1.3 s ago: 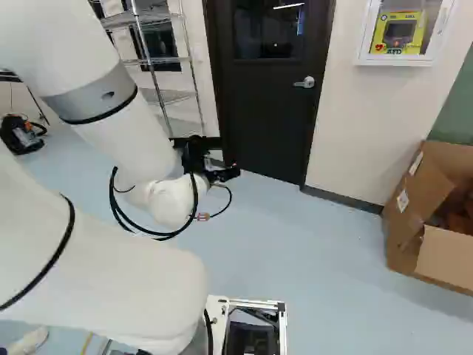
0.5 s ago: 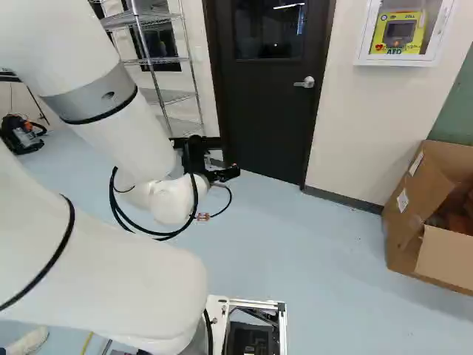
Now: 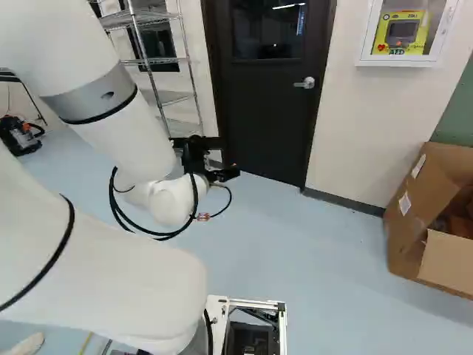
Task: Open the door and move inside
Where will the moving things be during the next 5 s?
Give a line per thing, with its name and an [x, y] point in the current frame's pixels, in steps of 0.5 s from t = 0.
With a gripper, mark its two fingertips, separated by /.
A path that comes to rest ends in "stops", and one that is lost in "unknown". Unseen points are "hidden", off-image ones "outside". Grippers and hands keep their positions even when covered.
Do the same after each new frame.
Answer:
dark door with window and silver lever handle: [268, 86] [268, 88] [268, 91] [265, 94] [249, 97] [228, 100] [208, 102] [187, 105] stops

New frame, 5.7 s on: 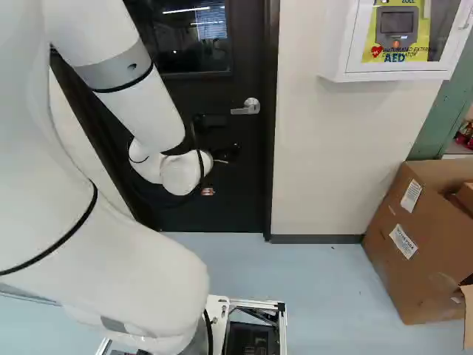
black robot gripper: [234, 145]/[239, 150] [234, 134]/[239, 139] [234, 124]/[239, 129] [235, 115]/[240, 120] [235, 105]/[240, 110] [235, 95]/[240, 101] [236, 94]/[241, 98] [237, 95]/[242, 99] [238, 100]/[243, 105] [238, 107]/[243, 111] [239, 114]/[243, 118]

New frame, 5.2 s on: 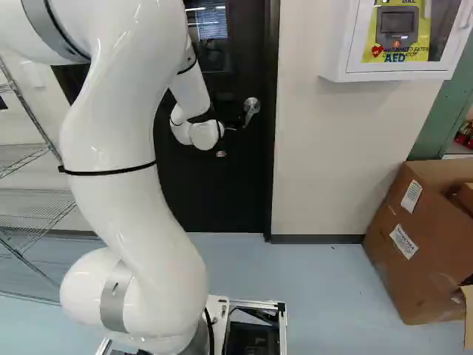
black robot gripper: [239, 117]/[243, 121] [239, 121]/[243, 124] [238, 120]/[243, 123] [238, 119]/[242, 122] [238, 118]/[241, 121] [237, 117]/[241, 120] [236, 118]/[240, 121] [234, 120]/[238, 123] [234, 122]/[238, 126] [233, 125]/[237, 129] [232, 130]/[236, 134]

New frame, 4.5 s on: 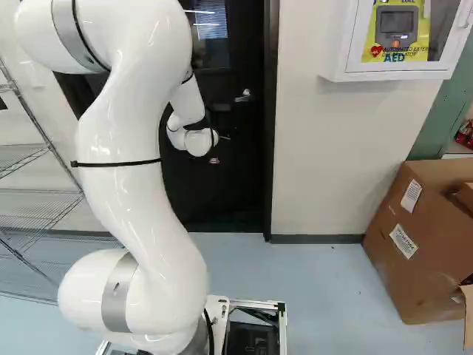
dark door with window and silver lever handle: [182, 103] [182, 103] [182, 103] [182, 103] [182, 103] [182, 103] [182, 103] [179, 104] [176, 108] [175, 112] [168, 116]
black robot gripper: [233, 125]/[237, 129] [232, 130]/[236, 134] [231, 135]/[236, 139] [230, 140]/[235, 145] [228, 147]/[233, 151] [227, 153]/[231, 157] stops

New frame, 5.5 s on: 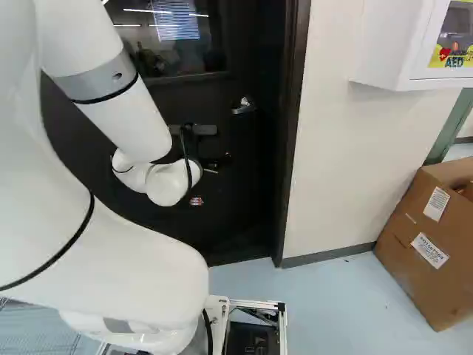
dark door with window and silver lever handle: [156, 120] [144, 124] [140, 128] [140, 129] [140, 129] [140, 129] [139, 129] [136, 128] [132, 127] [127, 126] [121, 125]
black robot gripper: [226, 153]/[231, 158] [226, 153]/[231, 158] [226, 153]/[231, 158] [226, 153]/[231, 158] [226, 152]/[231, 157] [226, 148]/[231, 152] [221, 144]/[226, 148] [216, 141]/[220, 145] [209, 138]/[214, 142] [202, 136]/[206, 139] [193, 134]/[198, 138]

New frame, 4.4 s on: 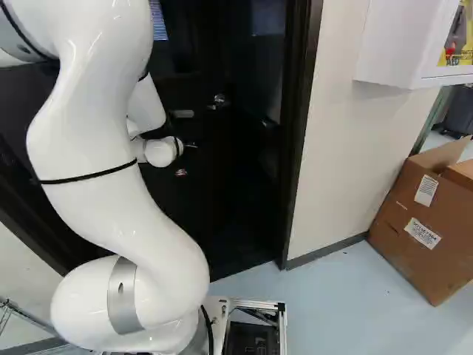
dark door with window and silver lever handle: [128, 126] [122, 125] [116, 124] [110, 124] [104, 124] [98, 124] [90, 125] [83, 127] [77, 128] [72, 130] [69, 131]
black robot gripper: [203, 136]/[208, 140] [195, 134]/[199, 138] [187, 133]/[191, 137] [179, 132]/[184, 135] [170, 132]/[174, 136] [159, 134]/[163, 138] [148, 136]/[152, 140] [139, 138]/[144, 141] [133, 139]/[137, 143] [128, 141]/[132, 144] [126, 141]/[131, 145]

